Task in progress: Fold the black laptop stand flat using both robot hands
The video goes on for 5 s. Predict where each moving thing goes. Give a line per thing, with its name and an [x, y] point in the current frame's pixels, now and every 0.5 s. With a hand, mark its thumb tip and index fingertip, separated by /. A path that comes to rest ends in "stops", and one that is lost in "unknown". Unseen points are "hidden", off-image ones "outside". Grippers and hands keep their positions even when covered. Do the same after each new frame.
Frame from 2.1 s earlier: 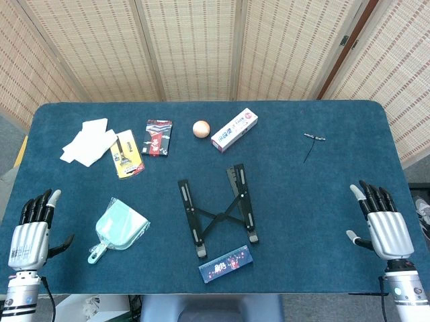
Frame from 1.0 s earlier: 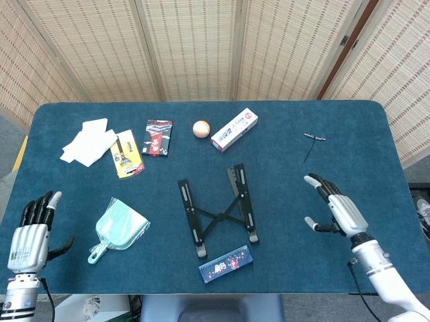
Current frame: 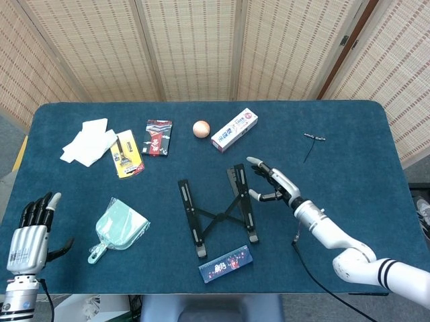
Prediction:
black folding laptop stand: [219, 212] [216, 213] [214, 218] [216, 223] stops
left robot hand: [73, 239]/[60, 194] [73, 239]/[59, 194] [73, 240]/[59, 195] [75, 240]/[63, 195] [76, 240]/[64, 195] [76, 240]/[64, 195] [77, 240]/[66, 195] [78, 241]/[67, 195] [90, 244]/[84, 195] [117, 247]/[117, 200] [139, 257]/[148, 210]
right robot hand: [250, 191]/[247, 158] [238, 189]/[234, 159] [239, 205]/[228, 172] [253, 233]/[237, 197] [256, 237]/[240, 200] [253, 240]/[238, 206] [255, 235]/[241, 202] [255, 240]/[243, 206] [261, 235]/[248, 198] [274, 218]/[265, 175] [283, 213]/[276, 168]

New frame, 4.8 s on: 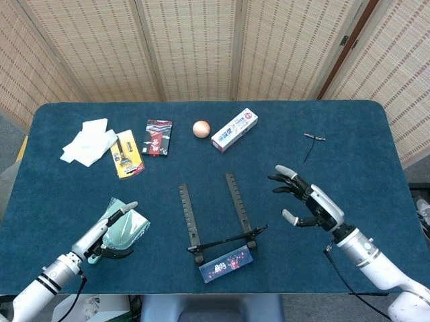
left robot hand: [132, 251]/[137, 203] [148, 267]/[163, 221] [170, 258]/[185, 217] [184, 252]/[198, 216] [188, 260]/[203, 225] [183, 255]/[199, 217] [164, 236]/[172, 193] [151, 224]/[153, 177] [140, 215]/[142, 168] [141, 216]/[150, 174] [156, 222]/[173, 185]
right robot hand: [283, 211]/[276, 167] [283, 215]/[275, 170] [285, 215]/[278, 172] [286, 215]/[279, 172] [286, 216]/[280, 173] [283, 223]/[276, 179] [267, 233]/[257, 185] [248, 225]/[240, 177] [247, 209]/[241, 161] [262, 221]/[240, 182] [273, 232]/[244, 200]

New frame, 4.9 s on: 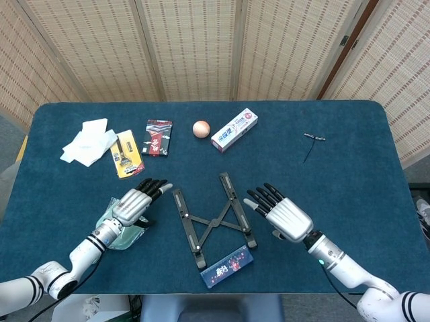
black folding laptop stand: [215, 221] [215, 221] [215, 221] [215, 221] [213, 220] [208, 217] [205, 213] [203, 210] stops
blue patterned box: [227, 267] [227, 267] [227, 267] [227, 267] [227, 267] [224, 267] [221, 269] [218, 270] stops
left robot hand: [155, 222]/[172, 185] [163, 219]/[179, 183] [169, 217]/[183, 182] [172, 216]/[185, 181] [174, 215]/[187, 180] [176, 212]/[189, 177] [180, 211]/[192, 174] [183, 210]/[196, 175] [186, 209]/[199, 175] [182, 207]/[194, 171] [157, 198]/[165, 159]
right robot hand: [273, 232]/[244, 200] [271, 232]/[245, 199] [266, 231]/[242, 199] [255, 229]/[233, 198] [245, 228]/[224, 198] [239, 226]/[218, 196] [232, 225]/[211, 195] [226, 224]/[205, 194] [222, 223]/[201, 193] [220, 221]/[199, 193] [220, 216]/[197, 199]

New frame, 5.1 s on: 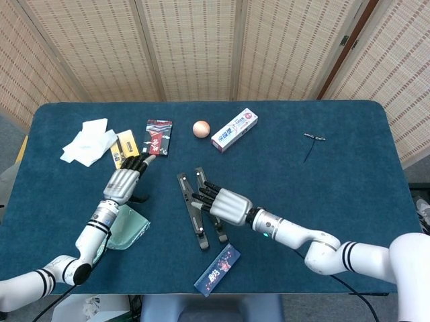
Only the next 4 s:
black folding laptop stand: [202, 209] [202, 209] [202, 209] [200, 209] [198, 209] [195, 209] stops
left robot hand: [148, 197]/[155, 156] [140, 194]/[143, 153] [136, 192]/[137, 152] [134, 192]/[136, 152] [134, 192]/[135, 152] [134, 192]/[135, 152] [135, 193]/[136, 152] [135, 194]/[137, 153] [118, 196]/[117, 154]
right robot hand: [215, 217]/[192, 203] [209, 220]/[187, 210] [204, 222]/[182, 215] [201, 222]/[180, 217] [199, 220]/[178, 214] [194, 218]/[173, 213] [192, 218]/[171, 212] [203, 203]/[182, 193] [270, 188]/[250, 159]

